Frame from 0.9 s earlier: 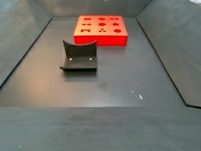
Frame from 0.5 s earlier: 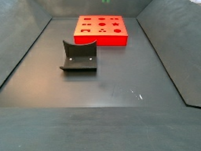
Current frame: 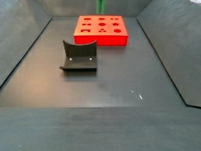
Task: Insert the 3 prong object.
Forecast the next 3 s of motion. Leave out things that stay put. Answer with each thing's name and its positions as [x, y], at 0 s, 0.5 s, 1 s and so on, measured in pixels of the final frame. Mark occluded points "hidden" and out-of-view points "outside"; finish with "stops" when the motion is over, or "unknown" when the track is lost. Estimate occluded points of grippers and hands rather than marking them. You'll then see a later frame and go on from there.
green three-prong peg: [101, 6] [101, 8] [100, 12] [100, 13] [101, 13] [103, 14] [104, 14]

